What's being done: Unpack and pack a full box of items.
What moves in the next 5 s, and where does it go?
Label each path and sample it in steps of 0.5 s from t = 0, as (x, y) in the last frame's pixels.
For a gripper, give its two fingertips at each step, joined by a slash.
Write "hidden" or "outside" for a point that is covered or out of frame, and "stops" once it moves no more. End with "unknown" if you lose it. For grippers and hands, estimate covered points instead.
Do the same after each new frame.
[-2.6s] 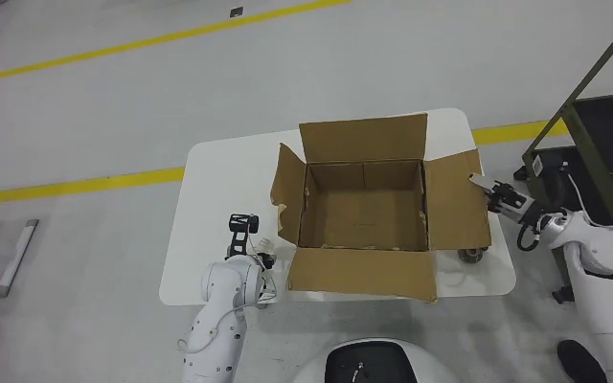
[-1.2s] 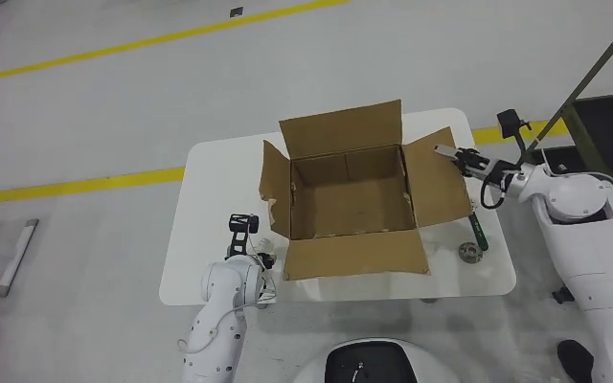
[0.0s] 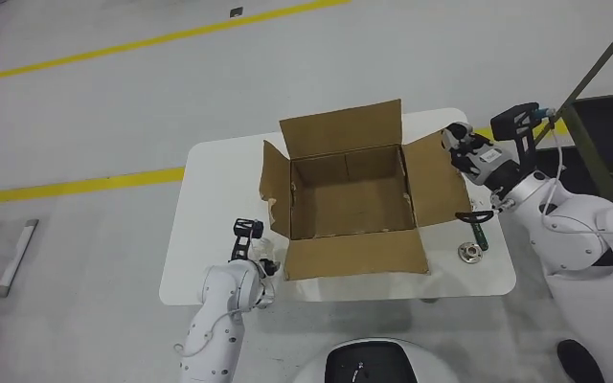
clear plastic bottle: (262, 263) (262, 263) (262, 263) (245, 248) (230, 230) (228, 195) (276, 175) (337, 160) (340, 160) (343, 161) (347, 170)
robot's left gripper: (232, 258)/(282, 265) (220, 264)/(267, 273) (226, 268)/(269, 277) (233, 267)/(259, 271) (219, 234)/(248, 229) (219, 189)/(251, 187) (231, 177)/(263, 178) (327, 158)/(359, 166) (330, 161)/(362, 169) (333, 167)/(363, 164) (336, 179)/(364, 173)
robot's right gripper: (441, 131)/(442, 131) (437, 132)/(438, 132) (439, 132)/(439, 132) (438, 132)/(439, 132) (438, 139)/(439, 139) (436, 141)/(436, 141) (436, 142)/(437, 142) (448, 137)/(449, 137) stops

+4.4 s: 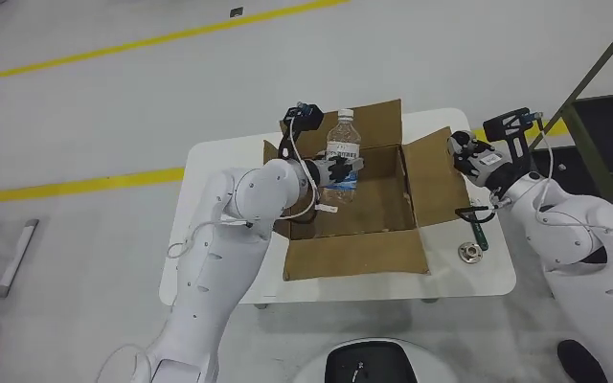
clear plastic bottle: (342, 159) (346, 169) (347, 186) (337, 201) (334, 203) (363, 210) (383, 205) stops
robot's left gripper: (333, 163)/(363, 163) (336, 179)/(364, 173) (338, 199)/(364, 189) (327, 209)/(352, 198) (324, 215)/(349, 204) (310, 209)/(355, 190) (309, 168)/(361, 157) (268, 156)/(323, 141) (225, 157)/(284, 142) (212, 149)/(274, 136) (201, 176)/(264, 167)
robot's right gripper: (448, 139)/(448, 139) (450, 138)/(450, 138) (445, 144)/(445, 143) (442, 145)/(443, 145) (433, 152)/(433, 152) (433, 150)/(433, 150) (443, 141)/(444, 141) (427, 141)/(427, 141) (422, 141)/(423, 141) (418, 147)/(418, 146) (424, 146)/(425, 146)

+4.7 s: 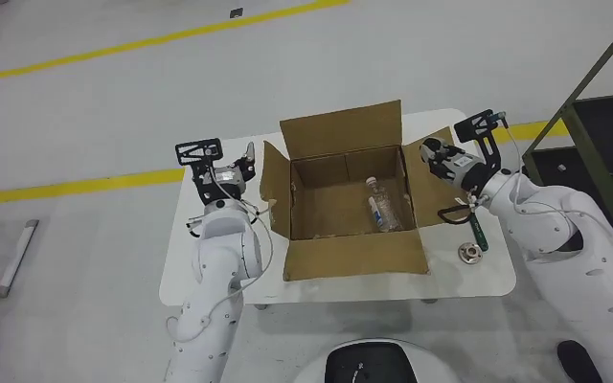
robot's left gripper: (189, 154)/(256, 144) (207, 179)/(270, 173) stops
robot's right gripper: (420, 147)/(420, 147) (435, 143)/(435, 143) (511, 183)/(511, 183) (516, 211)/(517, 211) (492, 214)/(509, 212) (477, 221)/(501, 216) (469, 225)/(492, 221) (468, 226)/(490, 222) stops

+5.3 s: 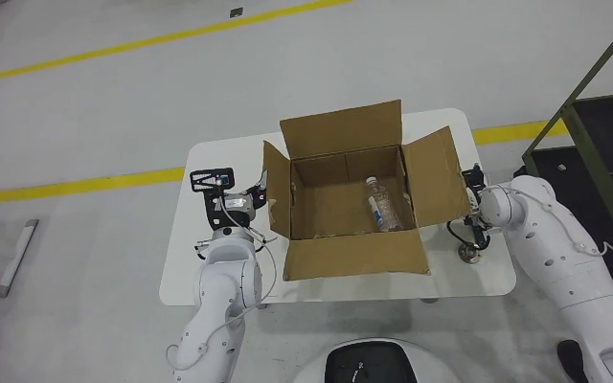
green-handled adjustable wrench: (476, 225) (481, 177) (504, 121) (442, 154) (379, 188) (365, 194) (364, 195) (363, 201) (361, 205) stops
robot's right gripper: (473, 223)/(475, 223) (480, 178)/(481, 178) (499, 122)/(500, 123) (394, 170)/(395, 170) (365, 196)/(366, 196) (364, 195)/(365, 195) (361, 193)/(362, 193) (358, 201)/(360, 200) (338, 194)/(358, 189) (395, 148)/(395, 148) (496, 175)/(496, 175)

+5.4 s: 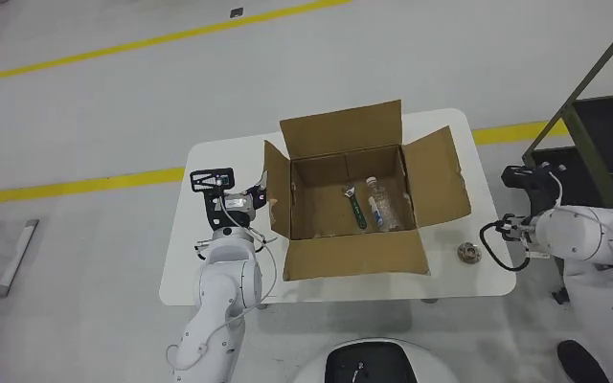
round metal flange: (469, 253) (469, 253) (469, 253) (469, 253) (469, 253) (469, 253) (469, 253) (469, 253) (470, 252) (471, 242) (483, 217)
robot's right gripper: (500, 227)/(501, 227) (462, 242)/(501, 243) (450, 244)/(511, 245) (460, 246)/(502, 245) (465, 251)/(493, 249) (464, 254)/(492, 252) (462, 254)/(491, 253) (462, 254)/(489, 253) (464, 255)/(484, 254) (470, 252)/(477, 252) (481, 216)/(488, 217)

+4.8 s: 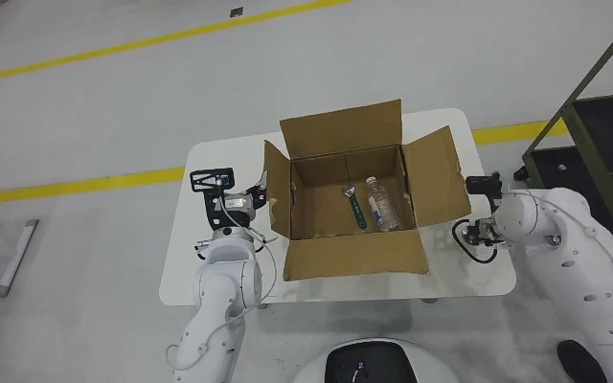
round metal flange: (472, 235) (499, 191) (438, 187) (376, 183) (339, 191) (340, 194) (337, 205) (322, 195) (316, 192) stops
robot's right gripper: (473, 236)/(481, 236) (502, 192)/(508, 195) (472, 177)/(476, 178) (380, 182)/(386, 181) (340, 190)/(347, 189) (341, 193)/(347, 193) (346, 201)/(352, 200) (337, 197)/(349, 197) (358, 140)/(358, 140) (364, 142)/(364, 142) (510, 93)/(510, 93)

